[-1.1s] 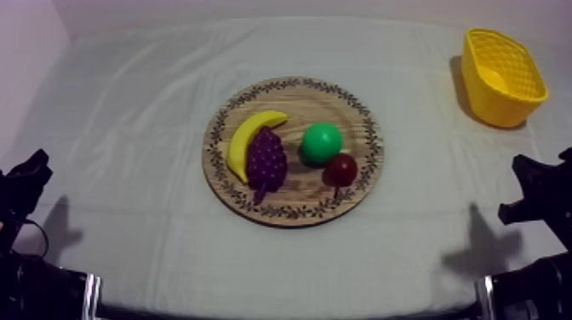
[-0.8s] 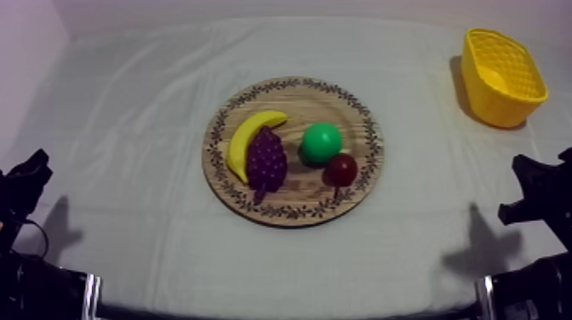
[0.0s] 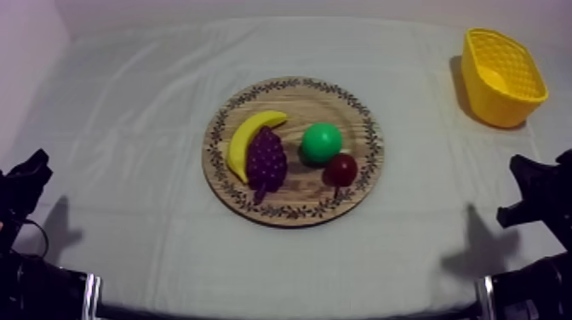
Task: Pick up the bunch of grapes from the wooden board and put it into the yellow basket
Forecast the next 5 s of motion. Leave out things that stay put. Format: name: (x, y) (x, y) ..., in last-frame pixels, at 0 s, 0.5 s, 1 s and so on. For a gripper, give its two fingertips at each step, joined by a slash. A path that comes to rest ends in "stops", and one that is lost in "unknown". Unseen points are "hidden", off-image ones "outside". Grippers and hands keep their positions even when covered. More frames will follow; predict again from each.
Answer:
purple grape bunch: (265, 163) (265, 163) (265, 163) (265, 163) (265, 163) (265, 163) (265, 163) (265, 164) (275, 155) (320, 106) (366, 57)
yellow banana: (248, 141) (248, 141) (248, 141) (248, 141) (248, 141) (248, 141) (248, 141) (241, 140) stops
robot's right gripper: (524, 167)/(524, 167) (524, 148)/(524, 148) (526, 66)/(527, 66) (437, 6)/(438, 5) (351, 53)/(351, 53) (301, 95)/(324, 86) (267, 130)/(322, 106) (259, 148)/(311, 125) (264, 155)/(306, 135) (275, 143)/(309, 126) (314, 70)/(354, 58)

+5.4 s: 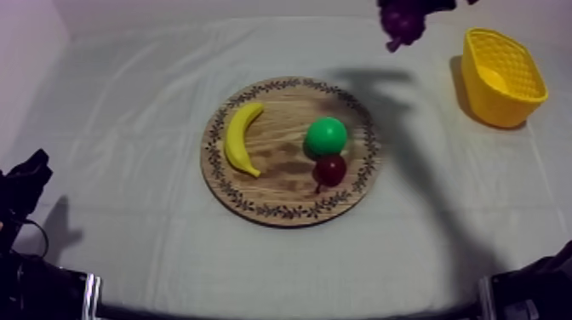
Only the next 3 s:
purple grape bunch: (402, 17) (498, 14) (501, 84) (488, 78) stops
robot's right gripper: (404, 4)/(441, 6) (498, 12)/(528, 22) (505, 24)/(547, 41) (520, 18)/(555, 30) (564, 52)/outside (546, 134)/(546, 134) (531, 167)/(532, 167)

